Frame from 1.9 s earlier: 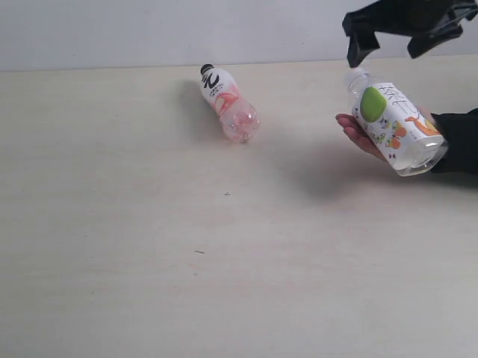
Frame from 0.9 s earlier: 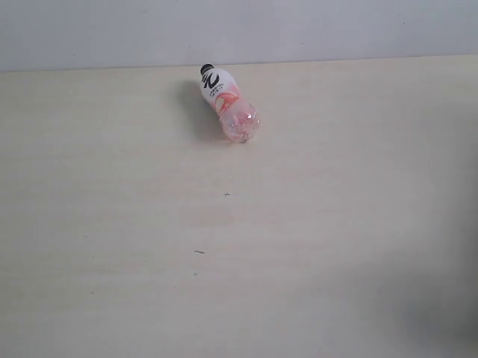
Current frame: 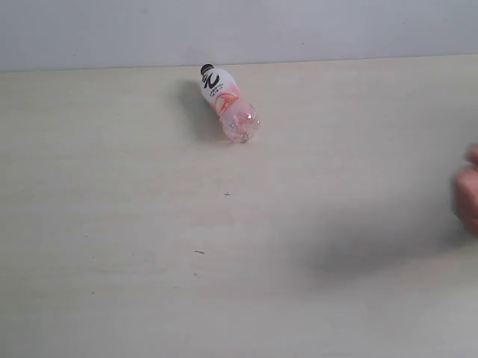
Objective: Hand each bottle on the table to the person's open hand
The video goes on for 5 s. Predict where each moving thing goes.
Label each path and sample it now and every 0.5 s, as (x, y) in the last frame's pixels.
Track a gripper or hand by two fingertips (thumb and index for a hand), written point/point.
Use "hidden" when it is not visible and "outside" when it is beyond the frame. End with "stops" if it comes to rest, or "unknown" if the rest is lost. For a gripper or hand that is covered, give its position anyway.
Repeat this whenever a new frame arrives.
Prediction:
person's hand: (468, 154)/(456, 179) (363, 116)/(332, 128) (363, 112)/(332, 124) (363, 107)/(333, 117) (362, 107)/(332, 118) stops
robot's right gripper: outside (385, 6)/(386, 6) (263, 48)/(263, 48) (223, 83)/(260, 73) (213, 90)/(255, 78) (214, 91)/(257, 79) (203, 89)/(244, 73) (205, 109)/(245, 93) (205, 112)/(245, 97) (208, 114)/(243, 100) (213, 118)/(241, 107)

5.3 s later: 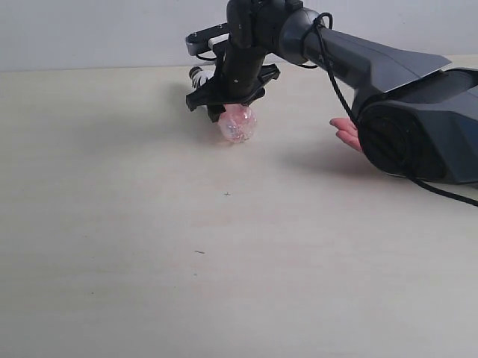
pink and white bottle with black cap: (224, 105) (226, 80) (246, 36) (355, 11) (422, 64) (404, 121) (391, 132) (391, 132) (392, 132) (393, 133) (396, 135)
person's hand: (361, 109)/(330, 121) (360, 109)/(329, 122) (360, 108)/(329, 122) (360, 109)/(330, 122) (360, 111)/(331, 124) (362, 112)/(333, 125) (363, 112)/(333, 124) (364, 111)/(334, 123) (364, 111)/(334, 123) (400, 111)/(334, 124) (403, 114)/(338, 125)
robot's right gripper: (213, 118)/(240, 107) (209, 90)/(239, 80) (225, 41)/(257, 26) (328, 22)/(367, 3) (412, 68)/(464, 49) (371, 149)/(410, 134) (370, 151)/(408, 136) (365, 151)/(411, 132) (364, 138)/(415, 119) (371, 118)/(406, 111) (409, 98)/(409, 98)

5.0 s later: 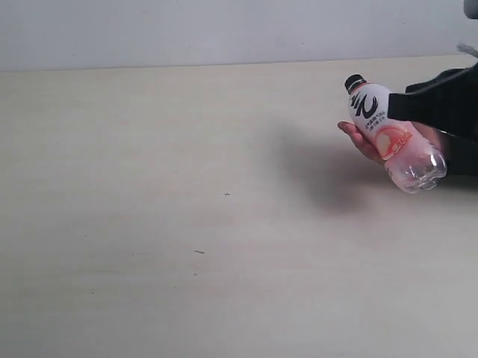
pink and white bottle with black cap: (396, 135) (438, 126) hidden hidden hidden hidden hidden hidden hidden hidden hidden
person's hand: (403, 114)/(338, 125) (425, 103)/(382, 102) outside outside outside outside outside outside outside outside outside
robot's right gripper: (409, 98)/(409, 98) (431, 111)/(431, 111) (431, 111)/(431, 111) (463, 111)/(464, 110) outside outside outside outside outside outside outside

